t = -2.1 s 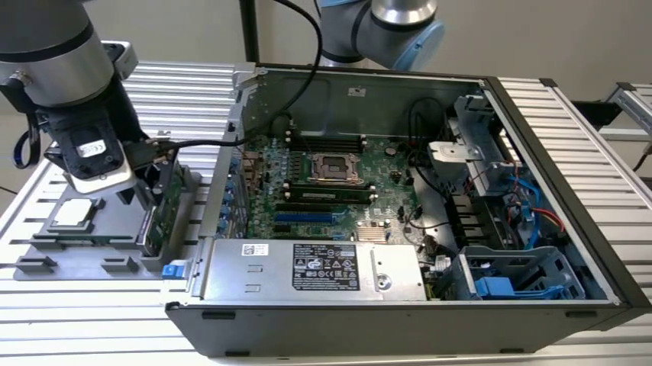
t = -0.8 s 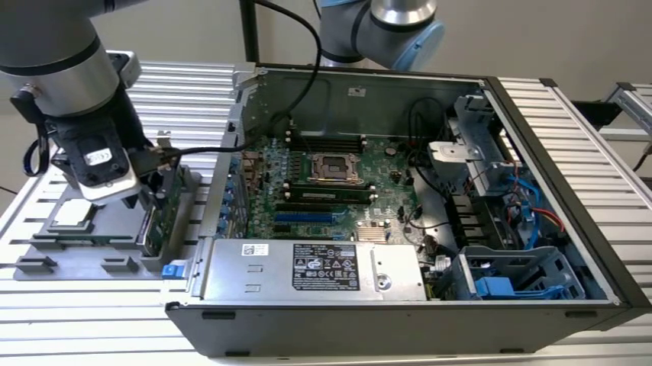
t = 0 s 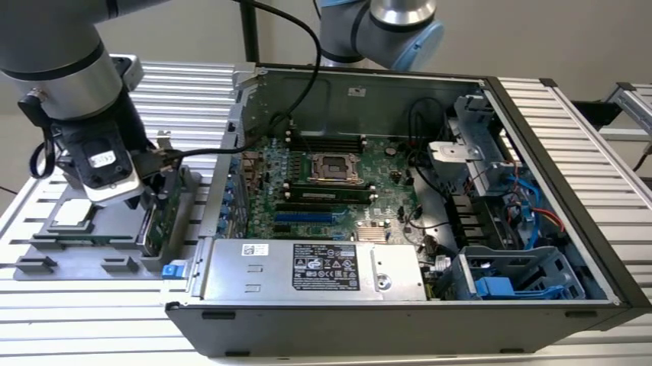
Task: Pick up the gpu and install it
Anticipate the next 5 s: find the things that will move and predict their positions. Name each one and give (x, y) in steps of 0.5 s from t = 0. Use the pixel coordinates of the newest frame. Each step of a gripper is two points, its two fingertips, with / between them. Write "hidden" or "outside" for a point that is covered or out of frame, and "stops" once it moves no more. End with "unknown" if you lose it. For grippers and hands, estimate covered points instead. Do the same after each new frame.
gripper: (181, 202)/(117, 200) (183, 200)/(119, 198) (184, 197)/(122, 195) (186, 195)/(125, 194) (188, 195)/(128, 194) (190, 195)/(130, 194) stops

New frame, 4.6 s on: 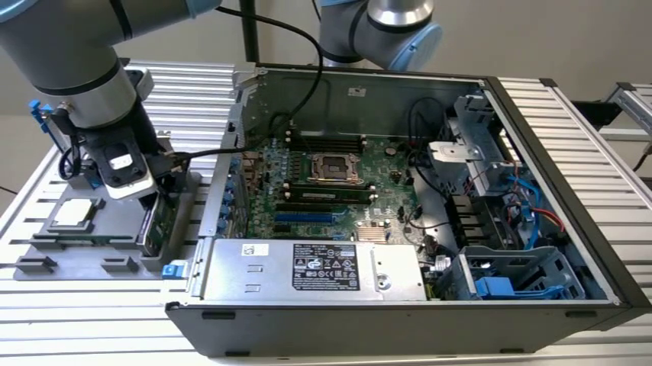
gripper: (190, 200)/(132, 199) (174, 202)/(151, 202) (164, 204)/(164, 204) (164, 204)/(164, 204) (164, 204)/(164, 204) (164, 204)/(164, 204) (164, 204)/(164, 204) (164, 204)/(164, 204) (163, 202)/(163, 202) (162, 199)/(162, 199) (160, 196)/(160, 196)

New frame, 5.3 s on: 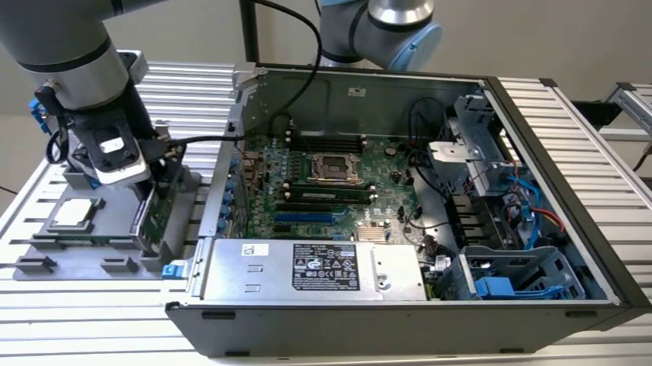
green graphics card: (156, 203) (155, 202) (154, 200) (152, 198) (151, 196) (150, 194) (149, 193) (148, 191) (147, 189) stops
gripper: (159, 194)/(159, 194) (158, 192)/(158, 192) (157, 189)/(157, 189) (156, 188)/(156, 188) (156, 188)/(156, 188) (155, 186)/(155, 186) (154, 183)/(154, 183) (153, 181)/(153, 181) (152, 179)/(152, 179) stops

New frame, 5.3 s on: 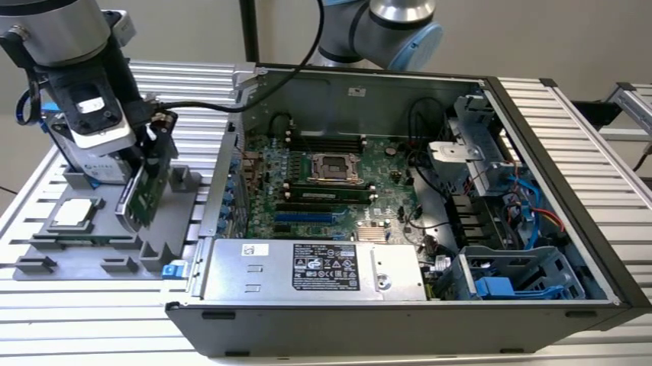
green graphics card: (144, 184) (143, 182) (142, 180) (141, 178) (140, 176) (138, 173) (137, 170) (136, 168) (135, 166) stops
gripper: (149, 173)/(149, 173) (148, 171)/(148, 171) (147, 169)/(147, 169) (146, 166)/(146, 166) (144, 163)/(144, 163) (143, 160)/(143, 160) (142, 157)/(142, 157) (141, 155)/(141, 155) (140, 154)/(140, 154) stops

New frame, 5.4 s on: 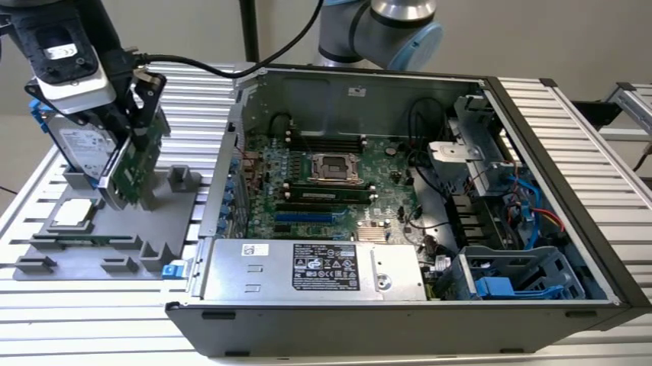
green graphics card: (132, 160) (131, 156) (129, 152) (127, 148) (125, 144) (123, 140) (121, 136) (120, 132) (118, 128) (116, 124) (115, 121)
gripper: (137, 147)/(137, 147) (135, 143)/(135, 143) (134, 140)/(134, 140) (132, 137)/(132, 137) (130, 133)/(130, 133) (128, 130)/(128, 130) (127, 126)/(127, 126) (125, 122)/(125, 122) (123, 118)/(123, 118) (122, 115)/(122, 115) (120, 112)/(120, 112)

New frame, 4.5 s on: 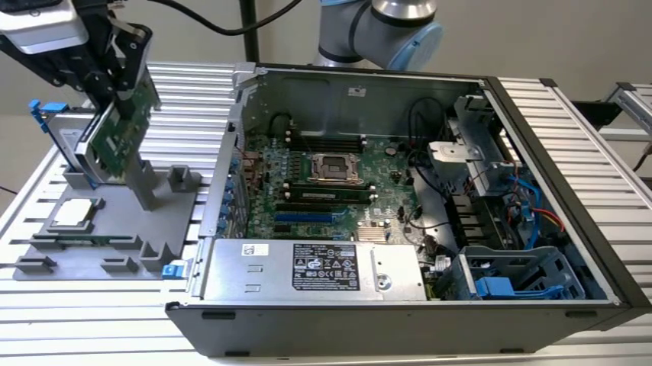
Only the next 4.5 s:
green graphics card: (116, 124) (115, 121) (114, 118) (112, 115) (111, 112) (109, 109) stops
gripper: (122, 115)/(122, 115) (120, 112)/(120, 112) (119, 109)/(119, 109) (118, 107)/(118, 107) (116, 104)/(116, 104) (115, 100)/(115, 100) (112, 96)/(112, 96) stops

